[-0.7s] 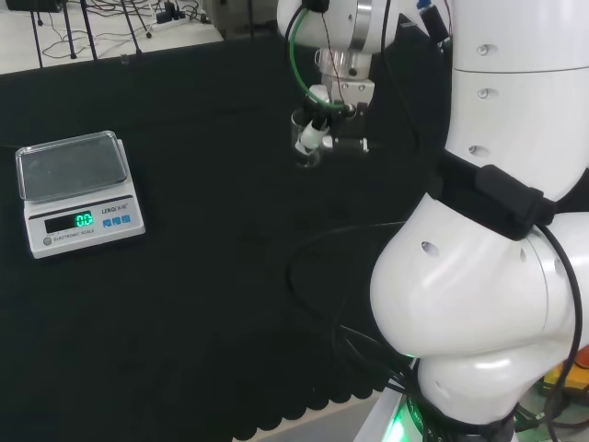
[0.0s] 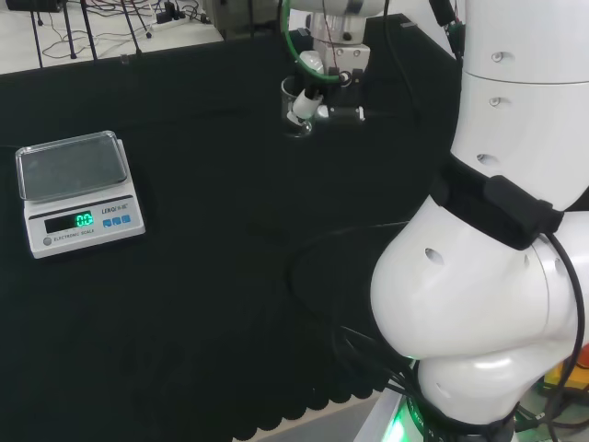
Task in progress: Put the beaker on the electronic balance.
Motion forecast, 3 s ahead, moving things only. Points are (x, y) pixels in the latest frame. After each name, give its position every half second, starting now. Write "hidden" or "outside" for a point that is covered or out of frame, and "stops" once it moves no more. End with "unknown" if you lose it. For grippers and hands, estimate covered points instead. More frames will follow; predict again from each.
clear glass beaker: (297, 107) (235, 99) (153, 100) (94, 113) (72, 138) (75, 150) (73, 150)
robot's hand: (290, 114) (227, 106) (144, 103) (81, 119) (59, 143) (63, 155) (72, 157)

